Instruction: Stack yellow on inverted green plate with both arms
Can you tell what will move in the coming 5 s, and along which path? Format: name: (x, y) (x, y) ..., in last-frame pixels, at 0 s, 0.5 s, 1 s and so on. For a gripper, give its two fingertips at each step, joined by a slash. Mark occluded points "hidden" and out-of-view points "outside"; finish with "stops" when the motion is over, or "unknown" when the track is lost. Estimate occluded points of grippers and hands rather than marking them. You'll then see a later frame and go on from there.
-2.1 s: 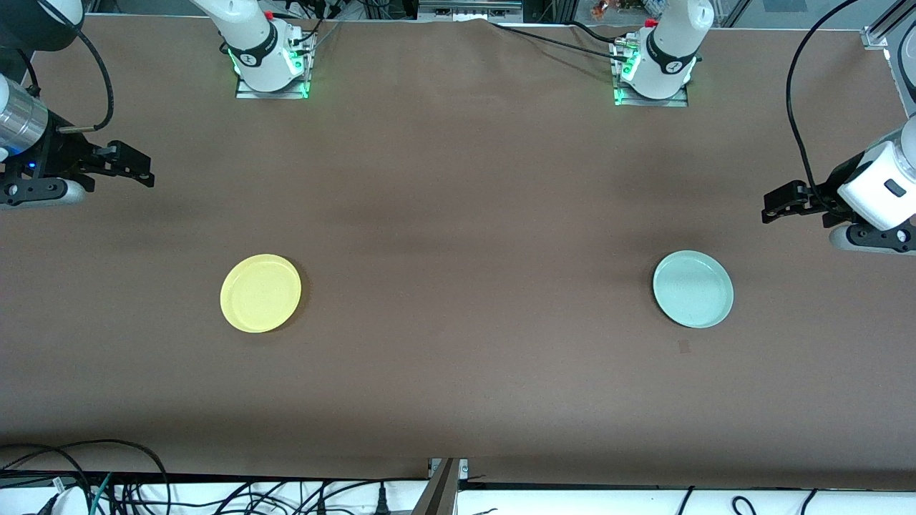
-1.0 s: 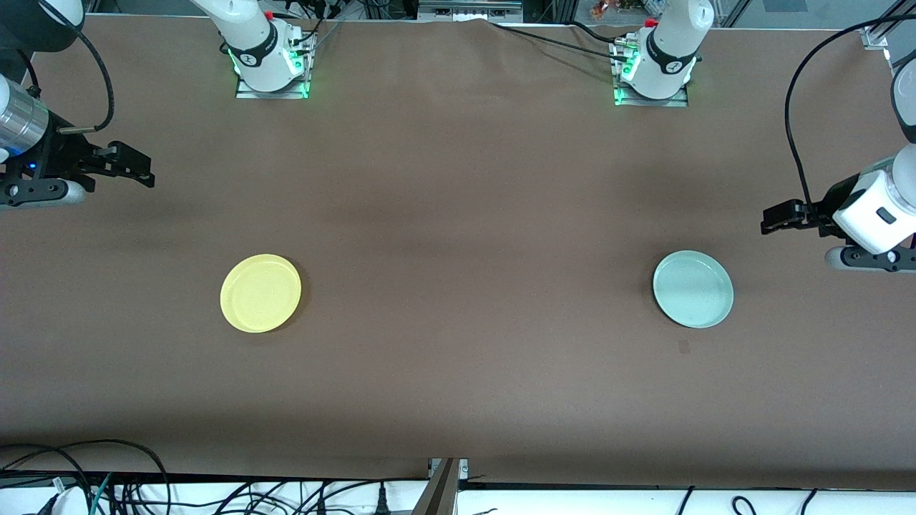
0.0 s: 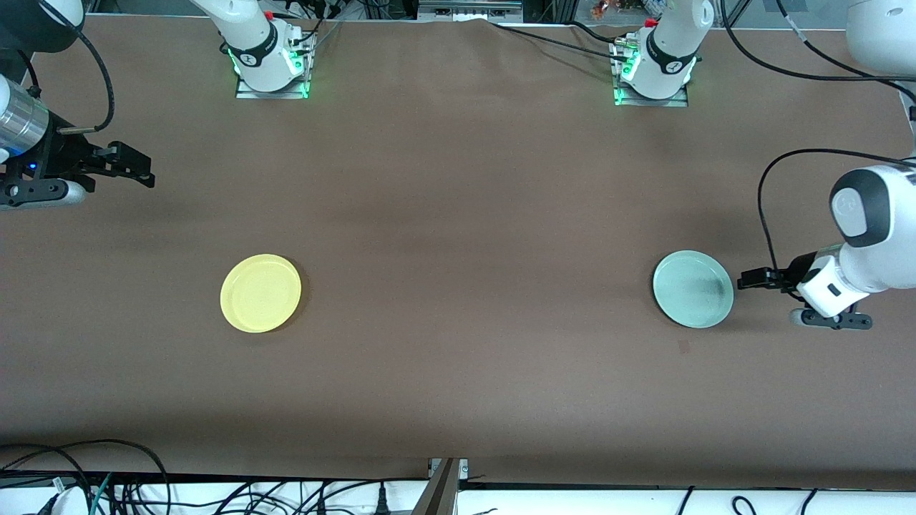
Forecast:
pale green plate: (693, 289) (693, 289) (693, 289) (693, 289) (693, 289) (690, 291) (686, 298) (663, 312) (617, 319) (565, 322) (529, 310)
robot's left gripper: (740, 284)/(780, 288) (733, 287)/(769, 291) (721, 289)/(755, 293) (715, 291)/(747, 296) (713, 293)/(742, 300) (723, 296)/(727, 298) (727, 304)/(728, 304) (704, 326)/(705, 326) (663, 336)/(664, 337) (591, 332)/(592, 333) (542, 304)/(542, 305)

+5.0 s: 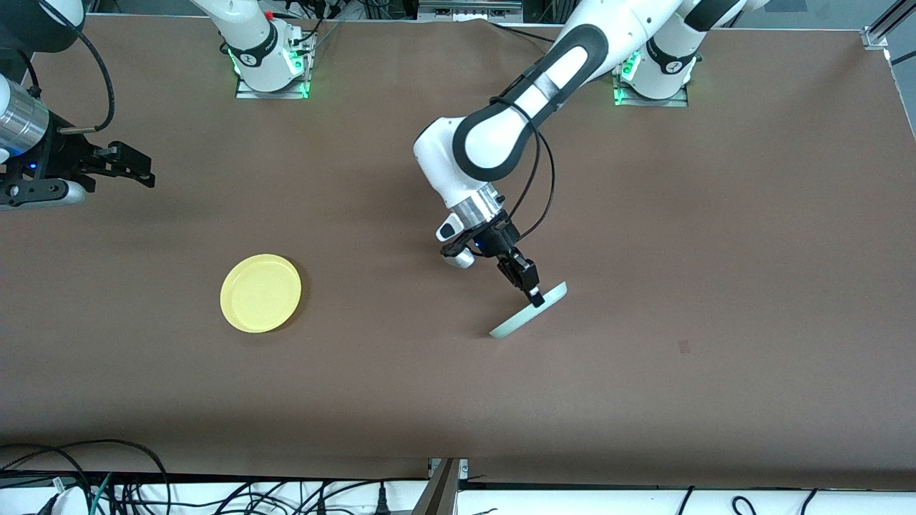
pale green plate: (528, 309) (524, 310) (508, 309) (486, 294) (471, 289) (482, 302) stops
yellow plate: (261, 293) (261, 293) (261, 293) (261, 293) (261, 293) (261, 293) (261, 293) (261, 293) (261, 293) (264, 296) (291, 301)
robot's left gripper: (542, 304)/(542, 304) (528, 304)/(528, 304) (509, 299)/(510, 299) (476, 268)/(476, 268) (452, 252)/(453, 252) (422, 241)/(449, 242) (454, 271)/(499, 273) (577, 283)/(630, 289) (700, 263)/(755, 270) (750, 236)/(806, 241) (748, 230)/(803, 235)
robot's right gripper: (95, 186)/(150, 182) (95, 186)/(150, 182) (95, 186)/(150, 182) (95, 186)/(150, 182) (94, 186)/(149, 182) (92, 189)/(145, 186) (95, 224)/(141, 226) (156, 271)/(192, 276) (203, 282)/(226, 289) (229, 286)/(235, 287) (243, 287)/(243, 287)

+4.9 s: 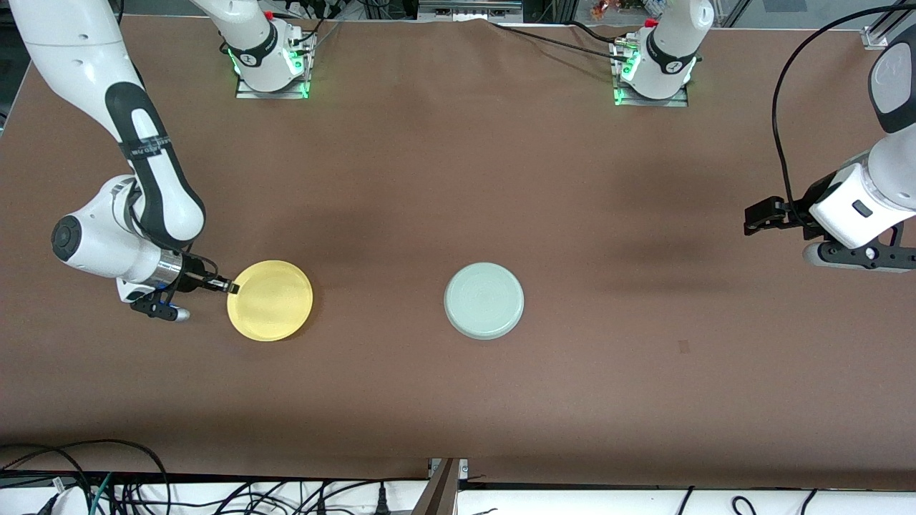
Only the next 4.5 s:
yellow plate: (270, 300) (348, 302) (461, 300) (483, 300) (482, 298) (481, 292) stops
robot's right gripper: (234, 288)/(234, 288) (312, 281)/(312, 281) (433, 277)/(433, 278) (454, 280)/(454, 280) (447, 277)/(448, 278) (448, 275)/(448, 275) (449, 273)/(452, 274) (419, 273)/(447, 285) (329, 271)/(369, 283) (205, 237)/(254, 243)

